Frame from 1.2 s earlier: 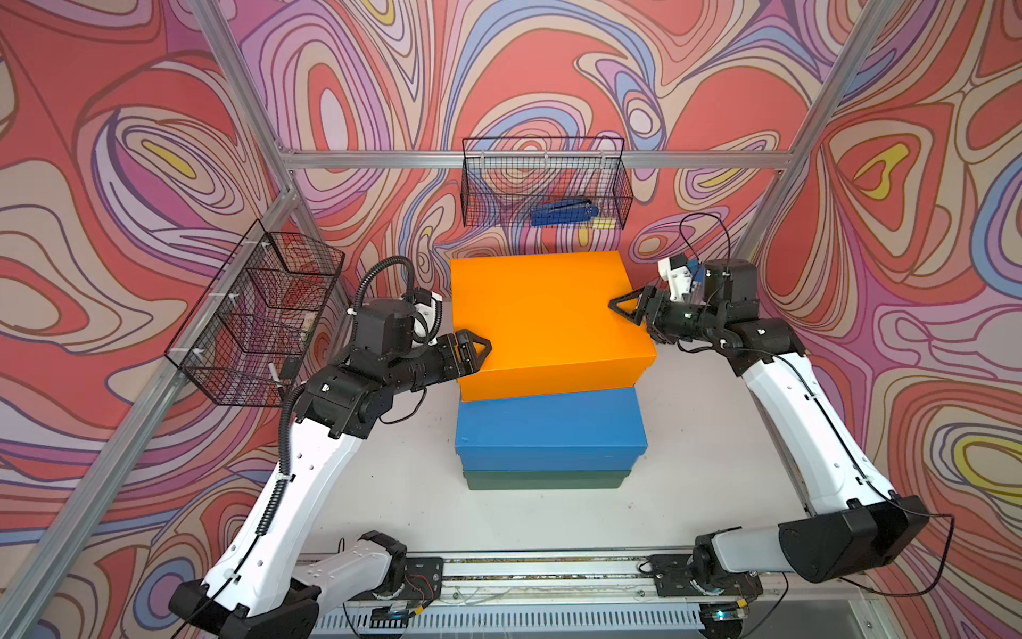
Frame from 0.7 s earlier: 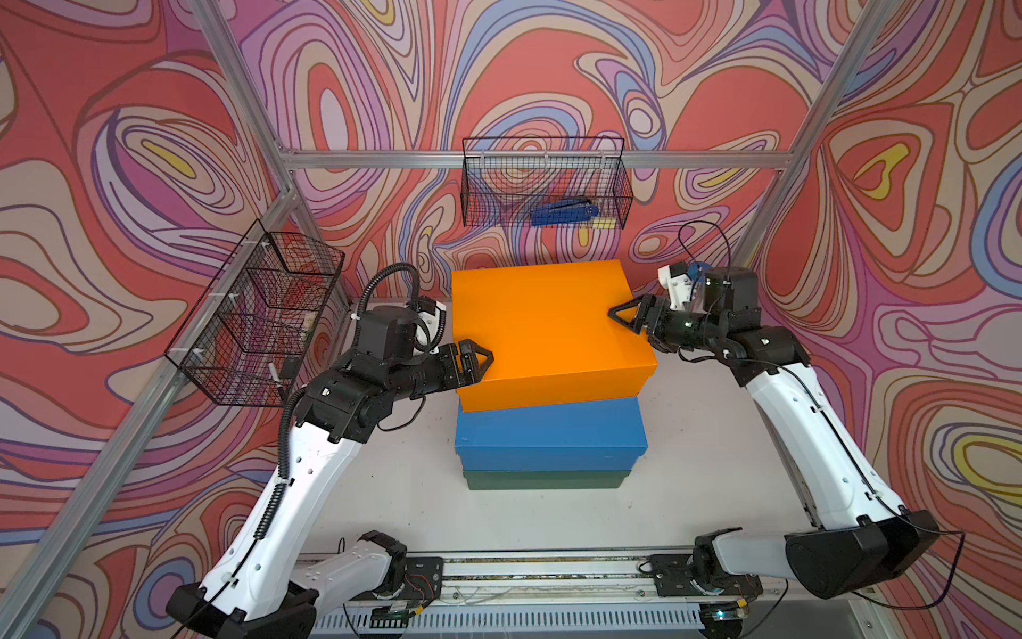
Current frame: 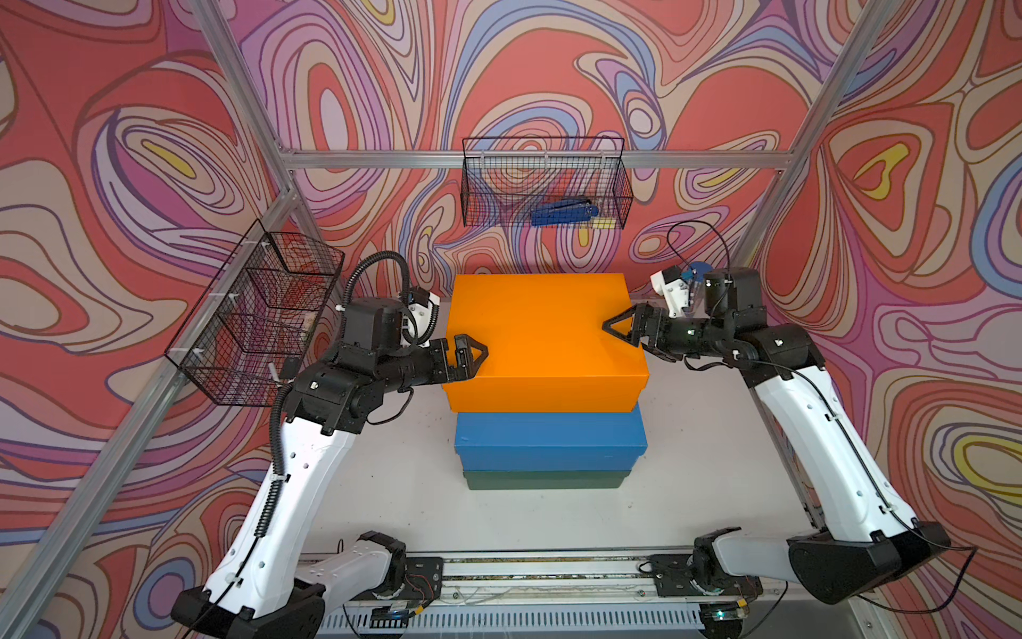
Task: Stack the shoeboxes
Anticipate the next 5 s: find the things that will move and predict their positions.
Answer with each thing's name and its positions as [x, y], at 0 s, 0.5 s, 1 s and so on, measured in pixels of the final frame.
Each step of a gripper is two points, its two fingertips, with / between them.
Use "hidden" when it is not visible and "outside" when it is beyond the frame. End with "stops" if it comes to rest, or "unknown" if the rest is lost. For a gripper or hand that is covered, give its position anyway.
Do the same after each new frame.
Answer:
orange shoebox: [545, 345] [544, 343] [544, 343] [548, 352] [551, 360] [552, 367] stops
robot's left gripper: [447, 356]/[487, 351] [438, 352]/[480, 349] [449, 341]/[485, 336] [453, 352]/[483, 346] [455, 358]/[485, 353] [457, 364]/[487, 360] [457, 368]/[487, 364] [456, 372]/[488, 368] [448, 371]/[491, 370] [428, 362]/[471, 356] [387, 351]/[426, 335]
robot's right gripper: [604, 325]/[630, 339] [603, 321]/[630, 334] [597, 313]/[620, 327] [605, 318]/[624, 331] [616, 336]/[633, 349] [620, 343]/[636, 355] [622, 347]/[637, 360] [621, 347]/[637, 360] [616, 351]/[641, 366] [621, 340]/[648, 354] [676, 302]/[708, 322]

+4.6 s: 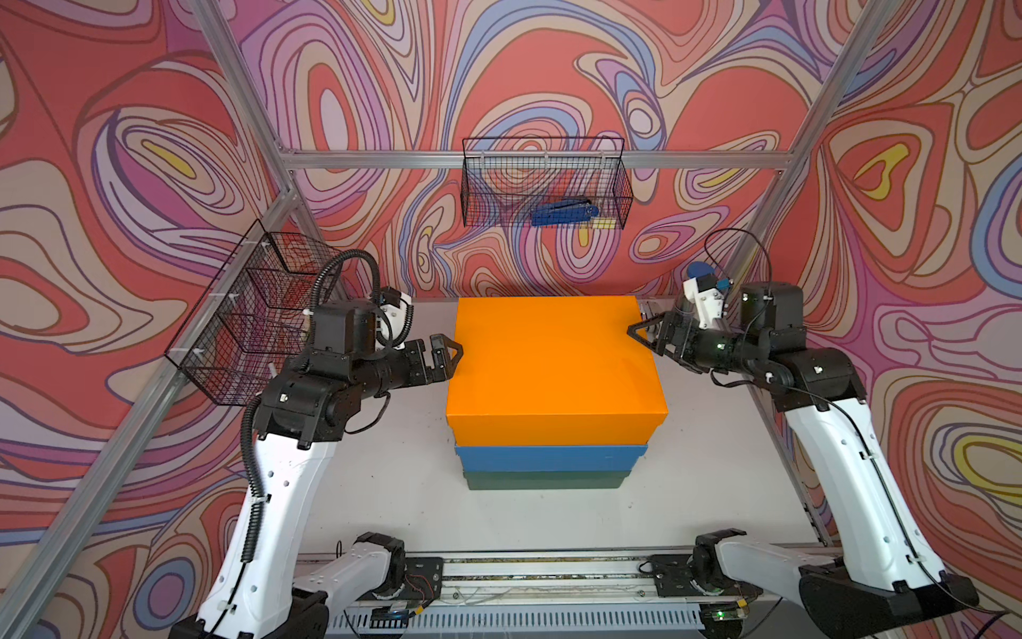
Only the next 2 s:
robot's left gripper: [419, 357]/[463, 350] [379, 361]/[418, 344] [387, 415]/[426, 410] [388, 394]/[428, 391] [387, 390]/[426, 386]
robot's right gripper: [630, 330]/[657, 345] [684, 309]/[720, 328] [672, 389]/[709, 403] [648, 372]/[685, 377] [648, 368]/[686, 372]

